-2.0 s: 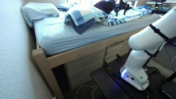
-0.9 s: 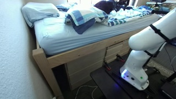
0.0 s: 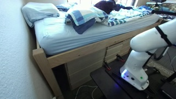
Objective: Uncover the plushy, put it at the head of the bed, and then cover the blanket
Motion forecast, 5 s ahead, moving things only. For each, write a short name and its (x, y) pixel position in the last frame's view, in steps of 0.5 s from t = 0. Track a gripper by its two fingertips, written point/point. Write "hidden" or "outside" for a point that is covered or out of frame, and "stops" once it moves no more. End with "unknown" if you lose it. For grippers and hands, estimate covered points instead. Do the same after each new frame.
gripper: outside/(113, 0) outside outside outside/(104, 0) outside/(99, 1) outside/(92, 4) (88, 10)/(88, 16) (90, 18)/(90, 27) (91, 17)/(91, 26) (90, 23)/(91, 27) (90, 22)/(90, 22)

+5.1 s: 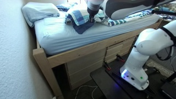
gripper: (90, 20)/(90, 20) (94, 5)/(94, 5) outside/(89, 5) (85, 2)/(86, 9) (86, 12)/(88, 18) (86, 16)/(88, 24) (89, 16)/(91, 26) (90, 19)/(92, 28) (91, 19)/(93, 28) (90, 19)/(91, 27) (87, 16)/(87, 18)

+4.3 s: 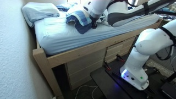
blue and white checked blanket: (102, 16) (102, 14) (102, 13) (103, 11) (104, 11) (105, 11) stops
gripper: (91, 18)/(92, 27) (88, 18)/(88, 22) (87, 4)/(87, 5) outside outside outside outside (115, 0)/(114, 1) outside/(114, 0) outside outside

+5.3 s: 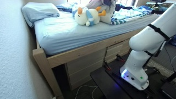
blue and white checked blanket: (107, 11) (108, 11) (110, 11) (110, 11) (111, 11) (111, 11) (110, 13) stops
gripper: outside outside outside outside outside/(123, 1) outside outside outside outside/(110, 3) (113, 3)/(108, 8) (109, 7)/(105, 11)

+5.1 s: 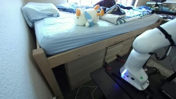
gripper: (109, 7)/(105, 10) (108, 4)/(104, 8) (105, 3)/(102, 8) (99, 4)/(98, 8) (99, 5)/(98, 9) (99, 6)/(98, 10) (92, 11)/(92, 15) (87, 12)/(85, 16) (85, 12)/(82, 17) (88, 9)/(84, 16) (88, 12)/(85, 17)

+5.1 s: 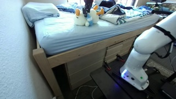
white duck plushy with blue scarf: (87, 17) (87, 16) (83, 15) (76, 12) (71, 11) (70, 12) (66, 15) (54, 14) (47, 17) (44, 20) (43, 20)
gripper: (88, 13)/(86, 16) (87, 14)/(86, 15) (84, 11)/(83, 11) (77, 5)/(76, 5) (72, 1)/(72, 2) (72, 2)/(72, 3) (66, 8)/(66, 9) (54, 6)/(53, 7) (44, 6)/(44, 7) (43, 8)/(40, 12) outside

